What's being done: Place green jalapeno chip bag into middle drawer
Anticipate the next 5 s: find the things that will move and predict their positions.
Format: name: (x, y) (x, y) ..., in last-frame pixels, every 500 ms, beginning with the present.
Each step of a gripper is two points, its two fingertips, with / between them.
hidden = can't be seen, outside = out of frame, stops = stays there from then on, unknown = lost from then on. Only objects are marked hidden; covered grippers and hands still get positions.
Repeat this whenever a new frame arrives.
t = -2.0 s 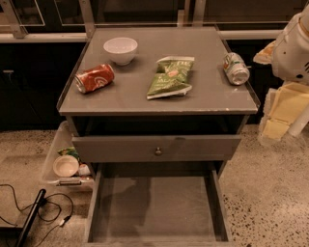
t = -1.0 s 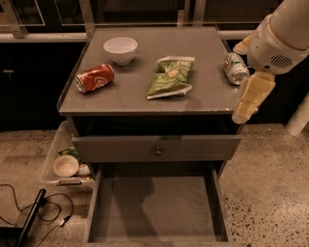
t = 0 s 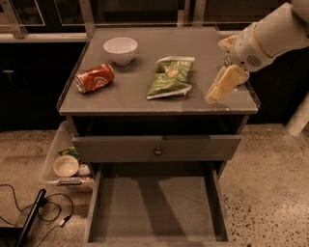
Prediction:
robot gripper: (209, 100)/(219, 44) (203, 99)/(214, 44) (188, 94)/(203, 44) (179, 89)/(193, 45) (170, 89)/(183, 49) (166, 92)/(176, 56) (164, 93)/(172, 63) (163, 89)/(171, 65) (164, 87)/(171, 67) (166, 86)/(172, 69) (168, 86)/(173, 70)

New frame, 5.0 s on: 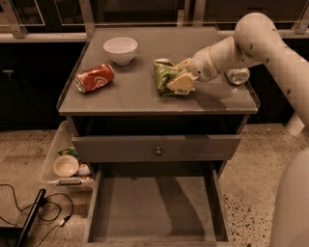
green jalapeno chip bag: (172, 78) (187, 87) (200, 95) (208, 107) (216, 120) (206, 137) (194, 168) (191, 176) (186, 184) (179, 192) (175, 195)
robot gripper: (168, 86)/(173, 70) (185, 94)/(189, 77) (201, 103)/(205, 84) (211, 117)/(213, 96) (222, 132)/(220, 108) (212, 148)/(210, 126) (199, 177)/(198, 158) (196, 185)/(196, 166) (189, 192)/(189, 175) (179, 199)/(180, 184) (175, 202)/(176, 187)

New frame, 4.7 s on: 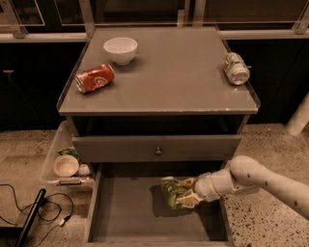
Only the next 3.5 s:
green jalapeno chip bag: (177, 193) (173, 196) (173, 197) (173, 198) (172, 201) (170, 203) stops
robot gripper: (177, 200)/(177, 185) (174, 203)/(175, 189) (173, 205)/(174, 190) (172, 206)/(173, 191) (171, 212)/(174, 191) (172, 218)/(175, 189) (174, 224)/(179, 185) (178, 230)/(183, 181)

